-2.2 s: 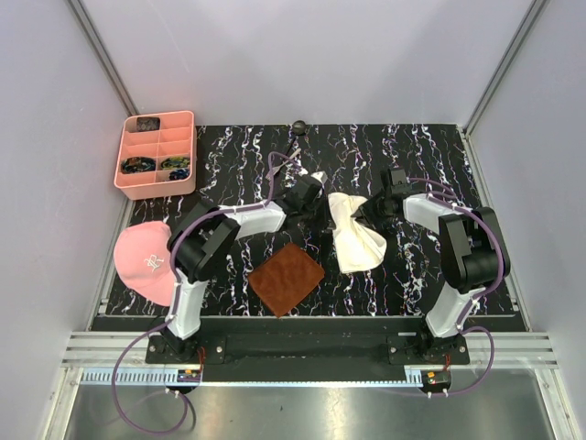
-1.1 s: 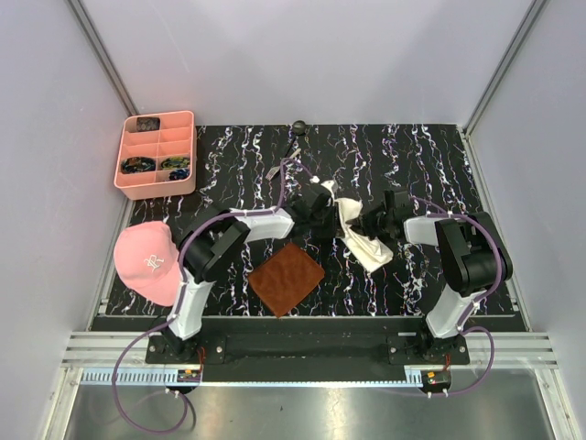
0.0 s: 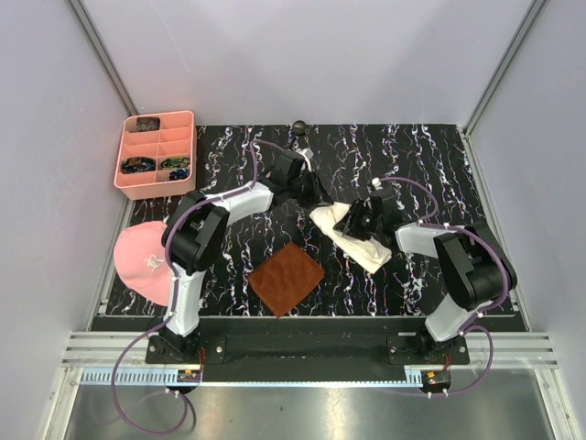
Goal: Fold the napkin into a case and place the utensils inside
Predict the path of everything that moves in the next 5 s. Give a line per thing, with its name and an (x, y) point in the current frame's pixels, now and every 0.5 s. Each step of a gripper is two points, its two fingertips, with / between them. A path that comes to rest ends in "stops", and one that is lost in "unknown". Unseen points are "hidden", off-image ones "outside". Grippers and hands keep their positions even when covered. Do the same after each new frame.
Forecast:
robot's left gripper: (330, 204)/(333, 203) (324, 214)/(326, 213) (322, 212)/(325, 211) (316, 221)/(321, 221) (319, 210)/(327, 211) (320, 217)/(327, 218) (323, 214)/(323, 214) (324, 221)/(324, 221) stops
robot's right gripper: (335, 228)/(342, 230) (330, 215)/(350, 220) (338, 210)/(359, 217) (338, 208)/(351, 213) (343, 210)/(345, 210) (343, 211)/(343, 211) (342, 210)/(342, 210) (330, 217)/(330, 217) (323, 226)/(323, 226) (323, 222)/(328, 223) (324, 221)/(332, 224)

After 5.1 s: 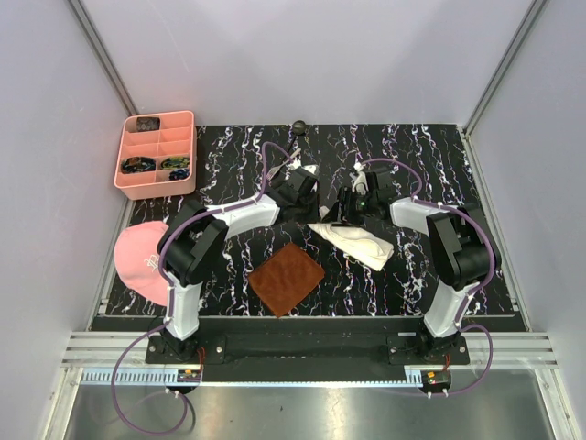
robot's right gripper: (324, 221)/(332, 224) (327, 217)/(332, 218) (329, 218)/(329, 218) (319, 228)/(319, 228) (326, 222)/(329, 225) (328, 222)/(328, 222) (316, 229)/(316, 230) (322, 225)/(326, 228) (331, 225)/(331, 225) (325, 227)/(325, 227) (314, 229)/(314, 229)

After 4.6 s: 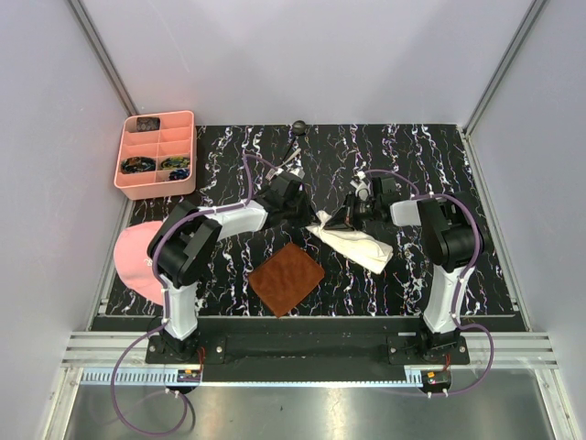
white cloth napkin: (352, 244) (346, 244) (350, 245) (350, 244) (347, 244) (342, 245) (342, 244) (342, 243) (339, 244) (334, 245) (332, 244)
robot's left gripper: (320, 222)/(320, 222) (320, 223)/(320, 223) (319, 221)/(319, 221) (319, 221)/(319, 221) (319, 222)/(319, 222) (316, 223)/(316, 223) (313, 222)/(313, 222) (311, 222)/(311, 222) (311, 222)/(311, 222) (300, 222)/(306, 220) (293, 211)/(299, 209)
robot's right gripper: (325, 227)/(325, 227) (314, 228)/(314, 228) (324, 224)/(324, 224) (326, 222)/(326, 222) (320, 224)/(320, 224) (308, 229)/(308, 229) (314, 231)/(314, 231) (317, 228)/(318, 229) (311, 228)/(312, 229) (305, 227)/(306, 228) (311, 223)/(311, 224)

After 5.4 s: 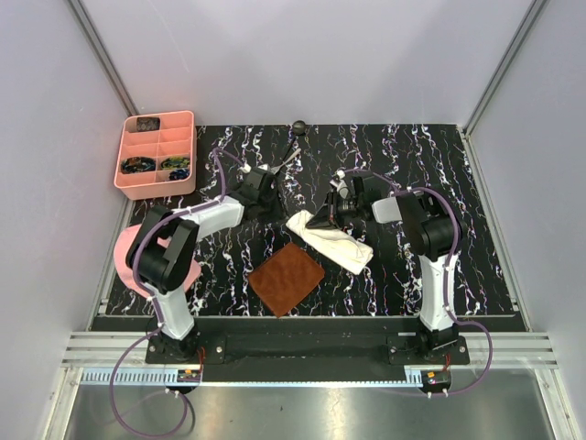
robot's left gripper: (280, 219)/(288, 216) (283, 221)/(290, 219) (280, 223)/(290, 220) (295, 212)/(301, 211) (292, 221)/(296, 220) (300, 221)/(300, 221) (298, 216)/(298, 216) (305, 219)/(306, 219) (310, 222)/(313, 222) (313, 216)/(319, 216) (314, 229)/(314, 229)
robot's right gripper: (307, 226)/(307, 226) (302, 225)/(302, 225) (295, 224)/(296, 224) (296, 223)/(296, 224) (296, 223)/(296, 224) (296, 223)/(296, 224) (297, 222)/(298, 222) (315, 215)/(319, 219) (331, 248)/(335, 251) (338, 238)/(344, 241) (349, 263)/(352, 264)

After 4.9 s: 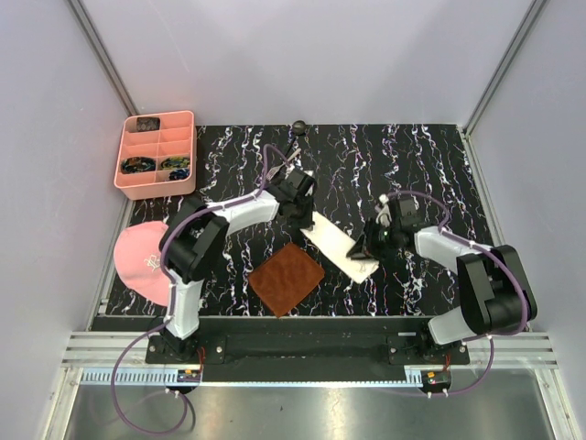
white cloth napkin: (340, 247) (339, 245) (338, 245) (338, 245) (338, 245) (339, 245) (333, 243) (332, 234) (350, 226) (352, 227) (351, 233)
robot's left gripper: (312, 228)/(312, 228) (317, 219)/(323, 219) (287, 210)/(302, 208) (267, 223)/(283, 219) (265, 228)/(280, 225) (262, 228)/(277, 225) (267, 233)/(282, 229) (278, 230)/(293, 226) (317, 234)/(329, 232) (345, 233)/(349, 232) (358, 203)/(359, 203)
robot's right gripper: (348, 255)/(351, 257) (350, 265)/(354, 266) (335, 236)/(355, 235) (320, 246)/(338, 239) (319, 248)/(338, 239) (331, 244)/(334, 242) (327, 218)/(327, 218) (330, 223)/(330, 223) (360, 213)/(369, 222) (355, 244)/(360, 247) (351, 261)/(354, 263)

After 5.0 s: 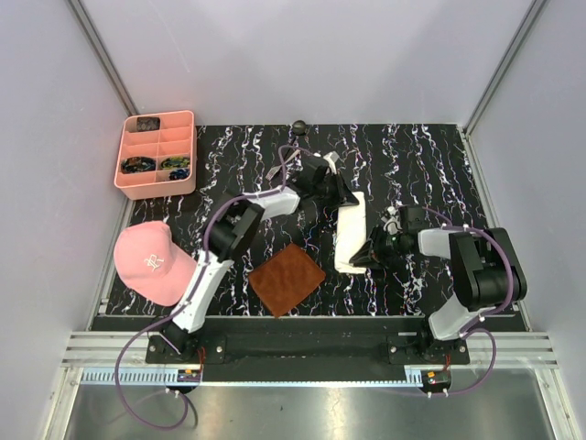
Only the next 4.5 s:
silver fork: (283, 164) (283, 164) (283, 164) hidden hidden hidden (283, 164) (283, 164) (286, 173) (306, 179)
robot's left gripper: (357, 203)/(358, 203) (359, 202)/(361, 201) (356, 203)/(363, 200) (343, 191)/(353, 189) (289, 178)/(306, 179) (268, 165)/(289, 171) (266, 172)/(283, 176) (277, 176)/(279, 177) (284, 190)/(287, 190) (318, 199)/(319, 197)
robot's right gripper: (351, 261)/(354, 264) (351, 253)/(354, 256) (348, 257)/(352, 262) (355, 245)/(363, 251) (358, 202)/(378, 211) (357, 200)/(378, 208) (358, 198)/(378, 205) (357, 198)/(378, 205) (349, 217)/(368, 225) (332, 197)/(345, 207)

